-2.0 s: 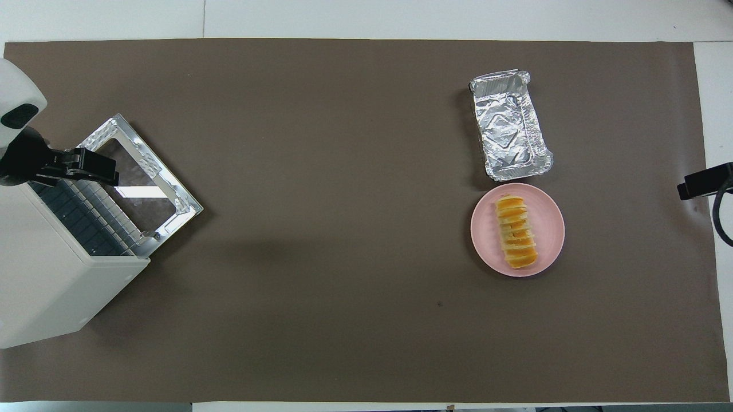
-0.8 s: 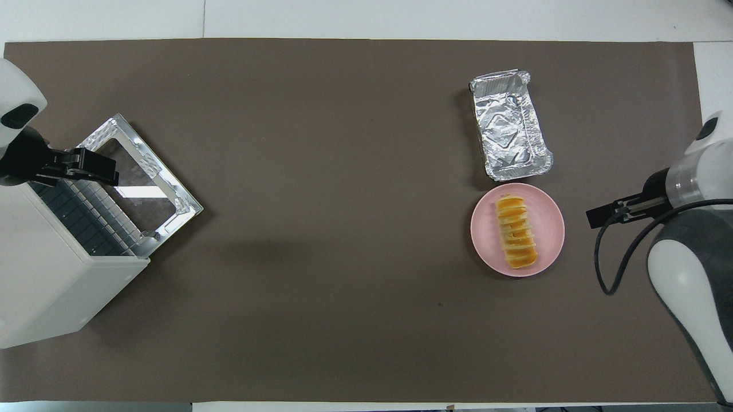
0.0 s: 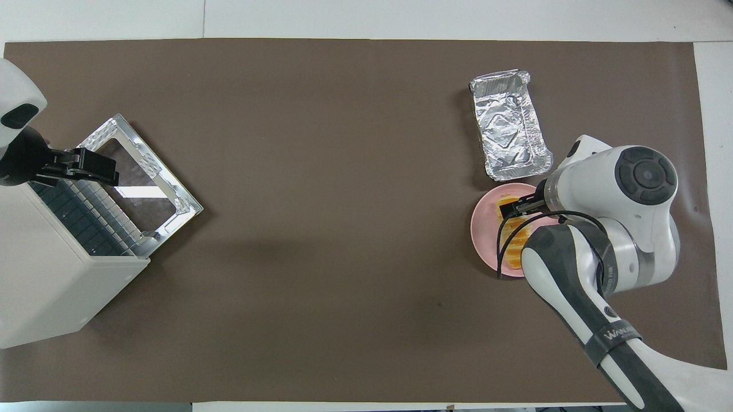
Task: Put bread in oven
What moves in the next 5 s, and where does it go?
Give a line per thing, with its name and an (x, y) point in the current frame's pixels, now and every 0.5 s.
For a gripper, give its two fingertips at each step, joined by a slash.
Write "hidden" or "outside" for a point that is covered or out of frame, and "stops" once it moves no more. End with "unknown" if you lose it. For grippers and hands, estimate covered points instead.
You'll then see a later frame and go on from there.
ridged golden bread: (517, 231) (517, 231) (516, 231) (516, 231) (519, 225) (532, 204) (538, 157) (530, 141) (519, 137) (509, 132) (510, 130)
robot's right gripper: (550, 197)/(510, 209) (531, 203)/(492, 217) (527, 204)/(489, 216) (514, 208)/(497, 213) (510, 212)/(504, 214) (525, 189)/(520, 191) (538, 127)/(533, 128) (524, 93)/(518, 94) (512, 98)/(507, 99) (505, 103)/(494, 105) (531, 105)/(492, 111)

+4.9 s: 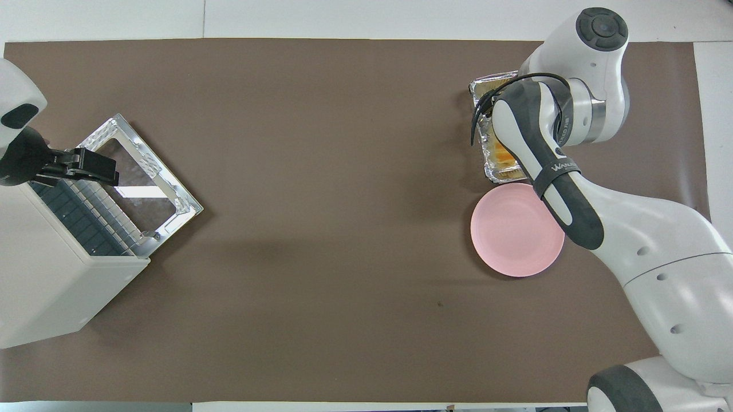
ridged golden bread: (510, 130) (512, 130) (512, 130) (513, 130) (516, 128) (517, 129) (488, 134) (411, 149) (341, 182) stops
aluminium foil tray: (508, 126) (513, 125) (513, 125) (514, 125) (518, 123) (517, 125) (483, 130) (405, 144) (333, 178) stops
robot's right gripper: (526, 107)/(490, 112) (546, 103)/(505, 106) (573, 104)/(531, 105) (567, 118)/(530, 120) (549, 114)/(544, 114) (547, 112)/(546, 112) (519, 112)/(519, 112) (425, 132)/(424, 132) (368, 161)/(367, 162) (365, 165)/(362, 166) (397, 170)/(361, 170)

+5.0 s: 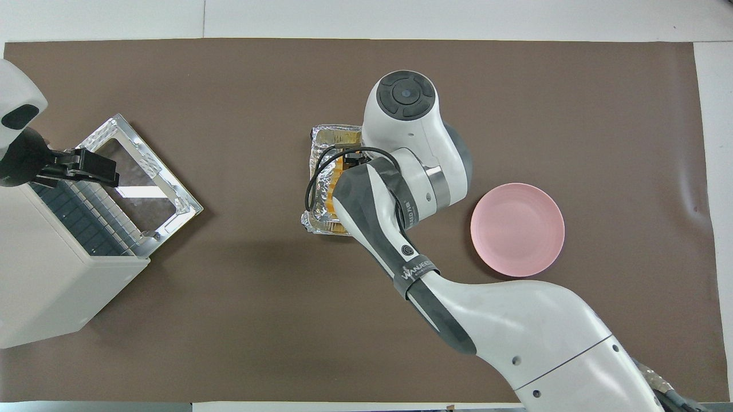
ridged golden bread: (345, 183) (346, 182) (346, 182) (346, 182) (346, 182) (350, 183) (338, 178) (296, 159) (240, 148) (146, 157) (109, 173)
aluminium foil tray: (338, 180) (339, 180) (339, 180) (339, 180) (341, 180) (346, 182) (331, 177) (289, 159) (234, 149) (140, 157) (102, 173)
robot's left gripper: (112, 179)/(54, 180) (193, 179)/(135, 179) (366, 186)/(320, 184) (401, 188)/(363, 184) (397, 190)/(366, 186) (386, 196)/(376, 195) (364, 194)/(363, 194) (330, 168)/(329, 169) (276, 147)/(275, 147) (180, 149)/(180, 149) (143, 166)/(142, 166)
robot's right gripper: (395, 171)/(360, 171) (501, 129)/(455, 123) (641, 114)/(591, 114) outside/(681, 138) outside/(725, 165) outside outside outside outside/(727, 194) stops

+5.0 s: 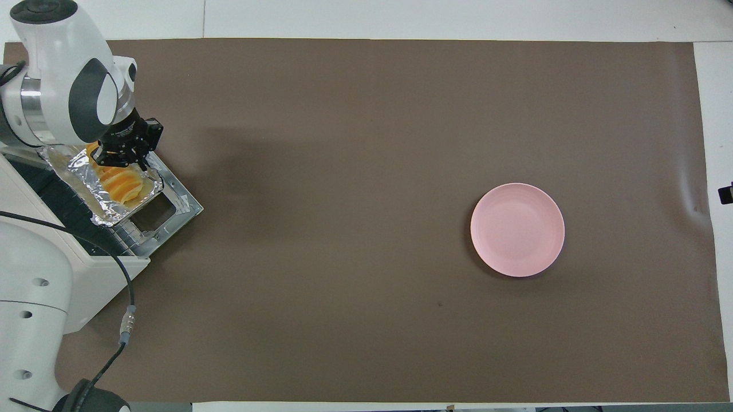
ridged golden bread: (110, 173) (81, 192) (77, 199) (71, 205) (78, 206) stops
aluminium foil tray: (103, 173) (75, 190) (71, 196) stops
robot's left gripper: (144, 165)/(143, 166) (115, 182)/(114, 182) (110, 191)/(109, 191) (101, 196)/(100, 196) (106, 192)/(89, 203) (114, 167)/(70, 195) (110, 148)/(63, 173) (71, 138)/(15, 156) (30, 139)/outside (53, 141)/outside (72, 160)/(11, 169)

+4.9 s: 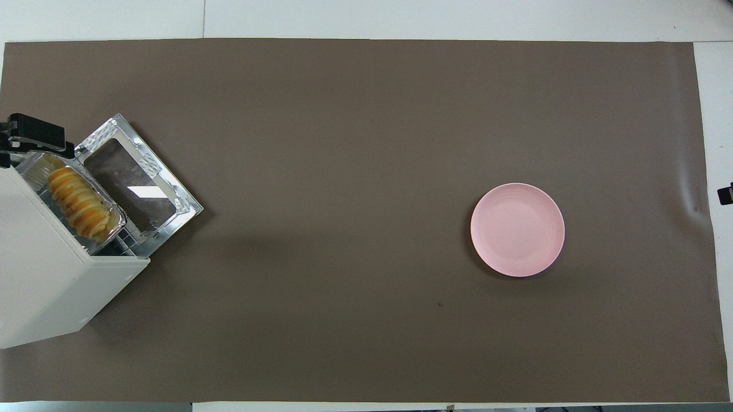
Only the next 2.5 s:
robot's left gripper: (67, 151)/(6, 161) (97, 179)/(37, 185) (100, 188)/(42, 193) (97, 193)/(37, 198) (108, 195)/(46, 197) (106, 194)/(45, 196)

